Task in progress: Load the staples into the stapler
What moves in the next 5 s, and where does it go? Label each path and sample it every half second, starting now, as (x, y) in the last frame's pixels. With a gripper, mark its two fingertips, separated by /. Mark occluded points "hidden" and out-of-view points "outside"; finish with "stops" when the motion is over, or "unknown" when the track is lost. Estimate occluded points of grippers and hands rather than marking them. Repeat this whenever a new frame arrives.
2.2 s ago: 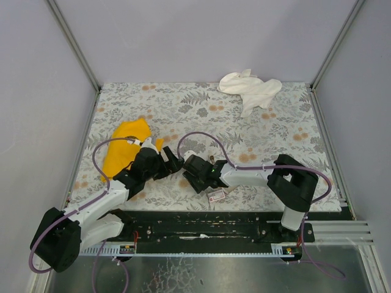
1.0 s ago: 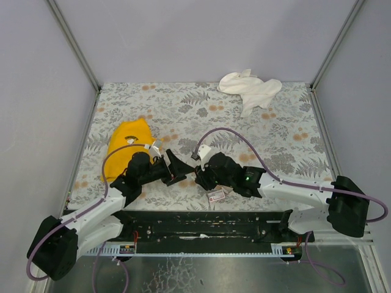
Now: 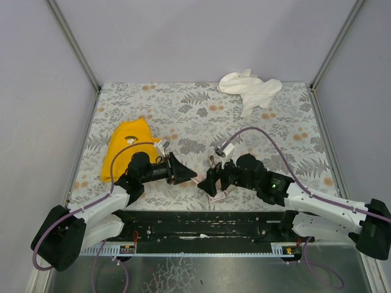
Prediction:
pink stapler: (197, 179) (197, 180) (199, 179) hidden (201, 175) (201, 175) (206, 179) (207, 193) stops
robot's left gripper: (196, 176)/(197, 174) (200, 178)/(200, 177) (202, 181)/(203, 181) (202, 180)/(203, 180) (201, 172)/(202, 171) (201, 173)/(202, 171) (199, 167)/(206, 166) (204, 175)/(207, 186) (208, 189)/(207, 200) (208, 190)/(207, 200) (206, 193)/(206, 202)
robot's right gripper: (198, 184)/(211, 171) (195, 192)/(201, 183) (194, 190)/(196, 186) (195, 190)/(198, 186) (202, 186)/(212, 176) (201, 179)/(203, 176) (207, 187)/(209, 182) (210, 200)/(210, 196) stops

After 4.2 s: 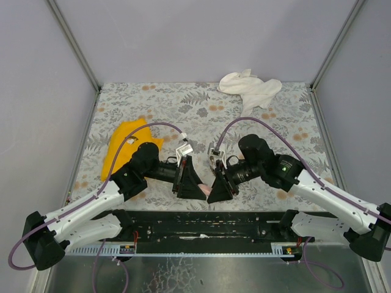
pink stapler: (205, 190) (205, 190) (205, 191) (205, 192) (205, 192) (206, 189) (203, 182) (201, 174) (199, 170) (194, 161) (192, 158)
robot's left gripper: (208, 192)/(208, 198) (207, 192)/(206, 202) (206, 192)/(206, 202) (206, 193)/(206, 201) (206, 191)/(206, 200) (205, 192)/(206, 195) (200, 178)/(201, 181) (200, 172)/(202, 175) (199, 171)/(201, 175) (194, 164)/(197, 166) (190, 162)/(194, 163)
robot's right gripper: (208, 200)/(208, 196) (208, 201)/(209, 197) (208, 201)/(209, 197) (209, 201)/(209, 197) (209, 202)/(209, 198) (208, 203)/(211, 191) (210, 176)/(222, 171) (199, 165)/(208, 170) (201, 163)/(203, 165) (214, 164)/(231, 167) (225, 179)/(244, 178)

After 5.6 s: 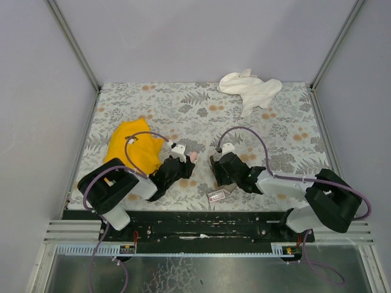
dark metal stapler: (214, 167) (213, 167) (210, 172) (207, 178) (207, 178) (208, 180) (208, 180) hidden hidden (208, 179) (207, 178)
robot's left gripper: (189, 162)/(193, 163) (185, 159)/(198, 163) (189, 157)/(201, 158) (200, 165)/(206, 165) (204, 170)/(210, 170) (205, 174)/(212, 175) (204, 169)/(214, 174) (210, 169)/(218, 176) (211, 172)/(217, 181) (209, 171)/(216, 180) (204, 175)/(211, 183)
robot's right gripper: (217, 177)/(228, 173) (216, 175)/(220, 173) (213, 179)/(217, 176) (209, 184)/(213, 180) (207, 183)/(211, 179) (207, 185)/(214, 178) (212, 181)/(226, 170) (216, 181)/(232, 174) (216, 186)/(231, 179) stops

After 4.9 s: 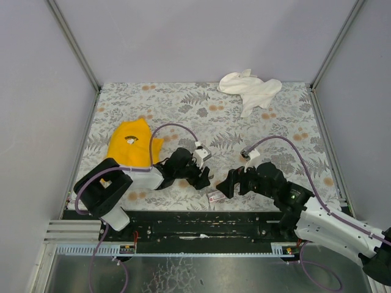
dark metal stapler: (207, 178) (208, 180) (208, 181) (210, 181) (211, 184) (213, 187) (214, 186) (216, 186) (217, 186) (217, 178) (212, 170)
robot's left gripper: (203, 174)/(210, 183) (204, 177)/(212, 185) (206, 177)/(209, 180) (208, 180)/(211, 182) (209, 184)/(212, 186) (210, 187)/(213, 189) (214, 189)/(217, 192) (215, 190)/(218, 193) (218, 190)/(221, 193) (216, 187)/(220, 189) (207, 167)/(211, 168)
robot's right gripper: (217, 186)/(232, 178) (220, 184)/(235, 177) (225, 183)/(242, 179) (217, 184)/(232, 187) (210, 182)/(222, 188) (213, 177)/(223, 184) (213, 179)/(223, 187) (215, 181)/(218, 183) (215, 177)/(224, 185) (215, 178)/(226, 185) (239, 161)/(256, 168)

